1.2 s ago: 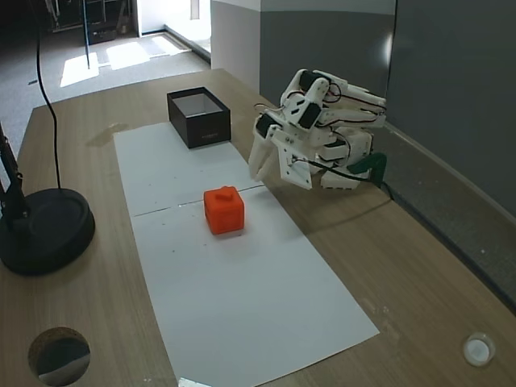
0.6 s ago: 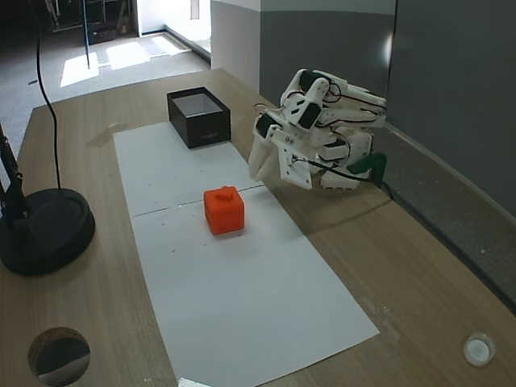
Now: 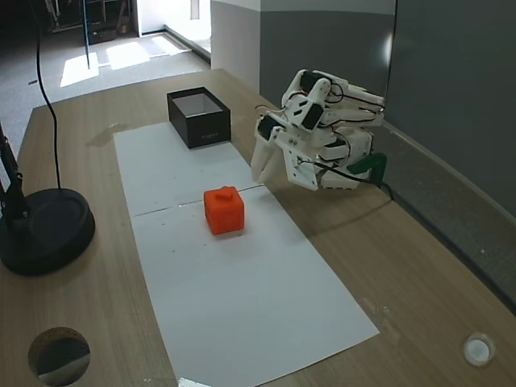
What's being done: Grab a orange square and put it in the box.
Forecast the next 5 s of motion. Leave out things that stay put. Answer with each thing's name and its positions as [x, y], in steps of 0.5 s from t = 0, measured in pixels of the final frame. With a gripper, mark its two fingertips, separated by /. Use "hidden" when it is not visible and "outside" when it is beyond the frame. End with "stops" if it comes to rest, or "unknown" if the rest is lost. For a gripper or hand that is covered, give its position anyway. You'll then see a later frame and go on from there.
orange cube: [224, 210] [224, 210] [224, 210] [224, 210] [224, 210] [220, 204] [191, 126] [185, 76] [197, 93] [197, 105] [195, 106]
white robot gripper: [255, 181]/[260, 184] [226, 168]/[243, 177] [218, 153]/[245, 173] [214, 183]/[248, 190] [208, 205]/[243, 201] [202, 211]/[233, 201] [174, 124]/[201, 126] [171, 69]/[193, 80] [181, 88]/[201, 97] [167, 72]/[192, 87] [203, 57]/[216, 67]

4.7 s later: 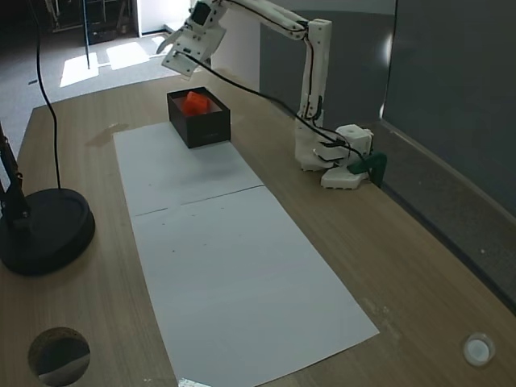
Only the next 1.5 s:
white robot gripper: [156, 53]/[185, 73] [234, 59]/[237, 63] [250, 54]/[251, 60] [263, 51]/[263, 57]

